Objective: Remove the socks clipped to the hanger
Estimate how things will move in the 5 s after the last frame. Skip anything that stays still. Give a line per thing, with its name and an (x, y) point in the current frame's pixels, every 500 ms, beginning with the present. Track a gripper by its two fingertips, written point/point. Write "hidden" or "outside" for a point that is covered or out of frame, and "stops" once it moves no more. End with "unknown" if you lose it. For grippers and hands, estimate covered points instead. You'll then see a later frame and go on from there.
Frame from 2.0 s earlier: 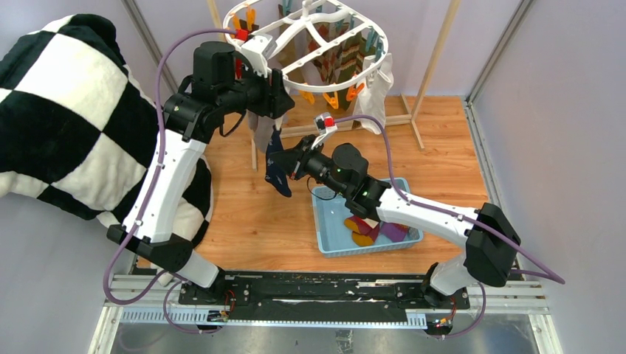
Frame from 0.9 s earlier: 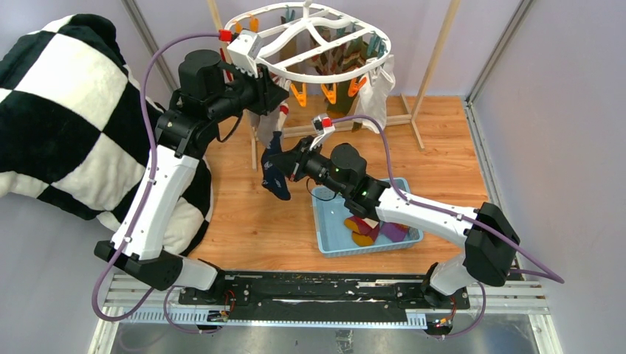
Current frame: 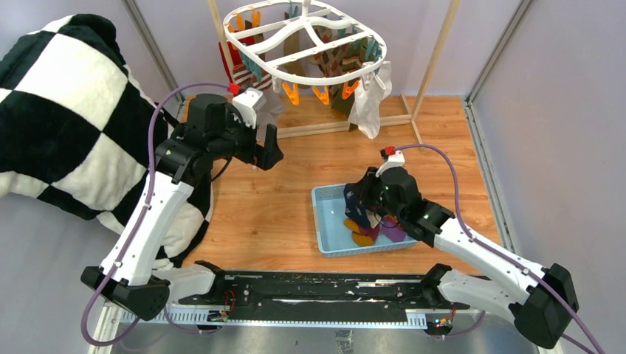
grey sock with striped cuff: (266, 105) (263, 105) (263, 106) (265, 107) (262, 105) (263, 104) (268, 112) (269, 121) (267, 124) (265, 126) (263, 128)
left gripper: (284, 156)/(272, 125) (265, 158)/(251, 125) (251, 157)/(234, 122) (242, 151)/(222, 116) (236, 148)/(214, 113) (236, 148)/(213, 113) (239, 142)/(212, 106) (250, 112)/(211, 79) (257, 96)/(223, 66) (263, 80)/(234, 55) (268, 69)/(245, 50)
right gripper: (349, 195)/(350, 188) (355, 199)/(354, 191) (360, 207)/(355, 194) (332, 197)/(323, 176) (273, 159)/(263, 138) (257, 143)/(251, 128) (272, 142)/(272, 136) (273, 131)/(276, 126) (269, 135)/(272, 130) (266, 140)/(269, 136) (263, 144)/(266, 140)

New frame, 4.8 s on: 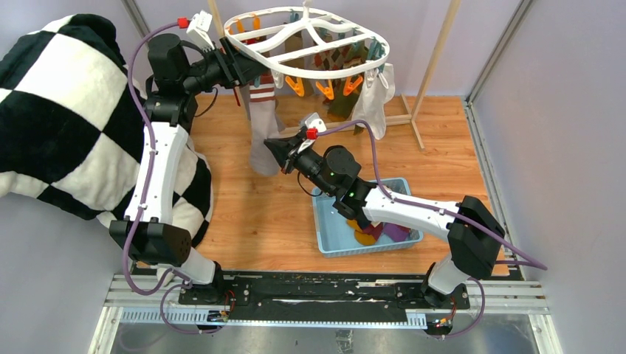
grey sock with striped cuff: (263, 128) (264, 139) (296, 179) (327, 206) (339, 224) stops
grey sock with striped cuff: (252, 96) (256, 98) (262, 102) (262, 100) (261, 99) (257, 98) (253, 94) (254, 103) (276, 120) (323, 135) (310, 145)
red sock with bear picture: (244, 66) (244, 66) (242, 66) (240, 68) (238, 70) (237, 70) (241, 67) (246, 68) (251, 83) (262, 118) (266, 128)
white round clip hanger: (307, 46) (308, 46) (309, 46) (309, 46) (308, 46) (305, 46) (305, 46) (307, 46) (313, 47) (325, 49) (323, 50)
left gripper: (268, 69)/(243, 47) (267, 69)/(248, 55) (272, 75)/(242, 52) (272, 102)/(238, 72) (265, 136)/(238, 103) (243, 140)/(220, 107) (228, 140)/(206, 107) (224, 144)/(202, 111) (233, 150)/(211, 117) (256, 159)/(231, 123) (273, 168)/(248, 131)
right gripper: (263, 144)/(266, 140) (263, 145)/(266, 141) (294, 171)/(296, 166) (329, 203)/(327, 189) (347, 224)/(340, 198) (329, 215)/(322, 196) (264, 157)/(257, 135) (250, 132)/(247, 118) (278, 125)/(280, 120) (323, 140)/(325, 136) (302, 158)/(304, 154)

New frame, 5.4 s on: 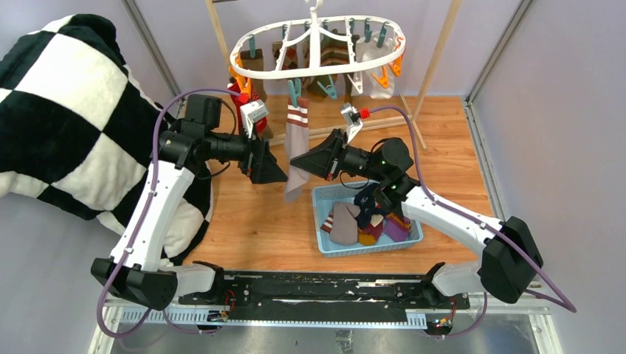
grey sock with striped cuff: (296, 150) (292, 148) (293, 145) (293, 141) (292, 141) (290, 142) (290, 143) (292, 143) (293, 151) (281, 195) (287, 192)
red sock with bear picture: (253, 115) (263, 109) (267, 116) (270, 124) (253, 116) (252, 112) (249, 112) (252, 115) (261, 120) (271, 130) (267, 130)
left gripper: (288, 179)/(266, 143) (293, 184)/(273, 145) (292, 178)/(280, 156) (291, 172)/(287, 167) (291, 173)/(288, 169) (292, 174)/(289, 171) (291, 176)/(288, 172) (291, 177)/(288, 173) (288, 179)/(285, 175) (288, 183)/(285, 179) (288, 184)/(286, 180)
right gripper: (290, 163)/(291, 159) (287, 161)/(288, 156) (293, 151)/(287, 136) (298, 142)/(285, 115) (307, 123)/(289, 96) (300, 118)/(281, 91) (295, 111)/(278, 88) (290, 95)/(282, 81) (298, 97)/(291, 83) (310, 126)/(295, 100) (299, 164)/(311, 146)

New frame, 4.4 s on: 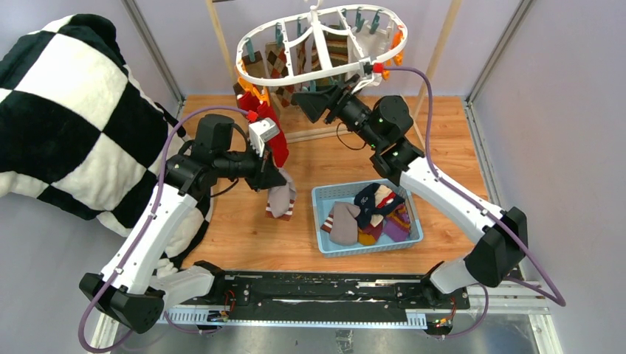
grey sock with striped cuff: (281, 196) (286, 192) (286, 190) (287, 203) (283, 221) (283, 222) (283, 222) (276, 221) (289, 220) (309, 218) (330, 217)
red sock with bear picture: (271, 130) (268, 130) (262, 122) (255, 117) (256, 116) (253, 115) (255, 117) (257, 118) (259, 120) (261, 121) (263, 123)
left gripper: (288, 183)/(285, 179) (288, 184)/(285, 180) (289, 183)/(286, 179) (289, 190)/(276, 163) (269, 182)/(253, 151) (243, 163)/(216, 132) stops
right gripper: (311, 121)/(293, 94) (301, 159)/(309, 140) (291, 171)/(297, 162) (298, 168)/(300, 165) (308, 194)/(325, 176) (272, 244)/(252, 219) (276, 248)/(251, 223) (279, 235)/(267, 222) (294, 226)/(287, 212) (315, 221)/(308, 199) (335, 215)/(329, 187)

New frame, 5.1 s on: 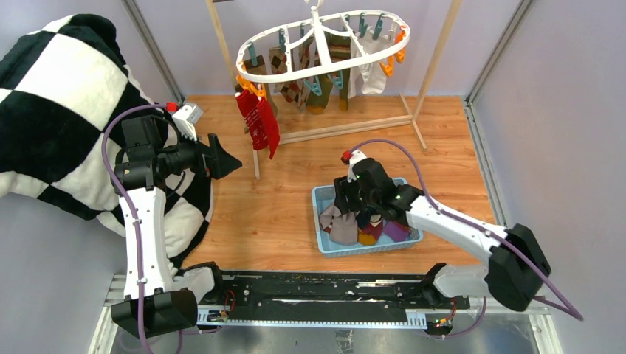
red sock with bear picture: (263, 123) (265, 125) (264, 123) (263, 124) (266, 134) (272, 154) (275, 158) stops
left gripper: (242, 164)/(213, 134) (242, 163)/(213, 133) (244, 162)/(212, 130) (241, 161)/(211, 128) (246, 163)/(217, 133) (267, 175)/(251, 152) (275, 181)/(266, 167) (276, 180)/(273, 176) stops
right gripper: (341, 213)/(335, 183) (330, 214)/(325, 187) (313, 192)/(300, 173) (271, 164)/(264, 143) (268, 141)/(268, 132) (266, 162)/(268, 158) (270, 164)/(278, 156) (275, 151)/(279, 133) (279, 133)/(264, 110) (280, 119)/(268, 100) (280, 108)/(271, 94)

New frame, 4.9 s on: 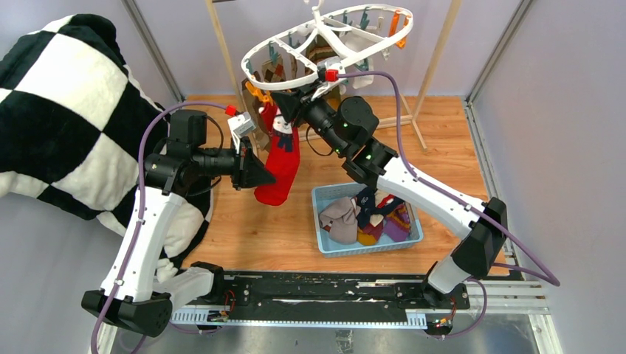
red sock with bear picture: (279, 156) (278, 159) (277, 159) (277, 159) (276, 159) (268, 184) (268, 195) (268, 195) (281, 196) (329, 200) (335, 208)
left gripper: (277, 181)/(274, 177) (275, 187)/(272, 183) (274, 189)/(271, 185) (273, 189)/(270, 185) (273, 188)/(270, 184) (273, 187)/(270, 183) (273, 190)/(270, 186) (273, 192)/(269, 184) (274, 194)/(260, 165) (260, 174)/(235, 140) (255, 172)/(231, 137)
right gripper: (280, 106)/(271, 93) (283, 123)/(268, 101) (281, 131)/(266, 105) (276, 134)/(264, 106) (279, 112)/(270, 96) (280, 134)/(263, 109) (282, 186)/(284, 158) (272, 204)/(274, 182) (283, 197)/(284, 192) (328, 201)/(329, 193) (348, 204)/(343, 176)

